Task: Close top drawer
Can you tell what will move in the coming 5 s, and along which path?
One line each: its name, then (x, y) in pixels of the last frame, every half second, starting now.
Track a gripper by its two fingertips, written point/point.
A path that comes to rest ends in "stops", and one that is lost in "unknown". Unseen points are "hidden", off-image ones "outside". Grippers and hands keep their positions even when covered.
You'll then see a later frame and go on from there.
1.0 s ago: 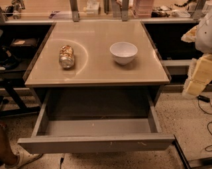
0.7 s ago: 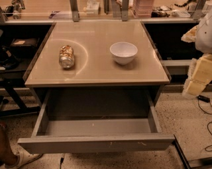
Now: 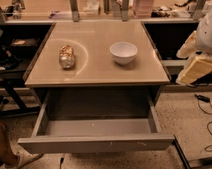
robot gripper with yellow padded fingers: (178, 55)/(178, 82) (177, 65)/(177, 71) (177, 67)/(177, 70) (182, 94)/(182, 98) (178, 129)/(179, 133) (173, 139)/(174, 142) (168, 147)/(169, 151) (148, 163)/(149, 166) (139, 168)/(140, 168) (135, 166)/(136, 167) (126, 158)/(127, 161)

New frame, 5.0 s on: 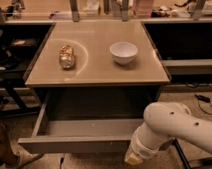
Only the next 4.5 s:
gray drawer: (97, 117) (97, 112) (97, 110) (97, 108) (97, 104) (97, 100) (98, 98) (97, 94) (97, 92) (97, 92)
robot gripper with yellow padded fingers: (126, 158)/(127, 161) (125, 154)/(126, 157) (125, 149)/(126, 152) (125, 144)/(126, 147) (125, 134)/(126, 137) (123, 127)/(124, 129) (118, 120)/(119, 122) (115, 113)/(116, 116) (113, 109)/(114, 111) (116, 111)/(117, 114)

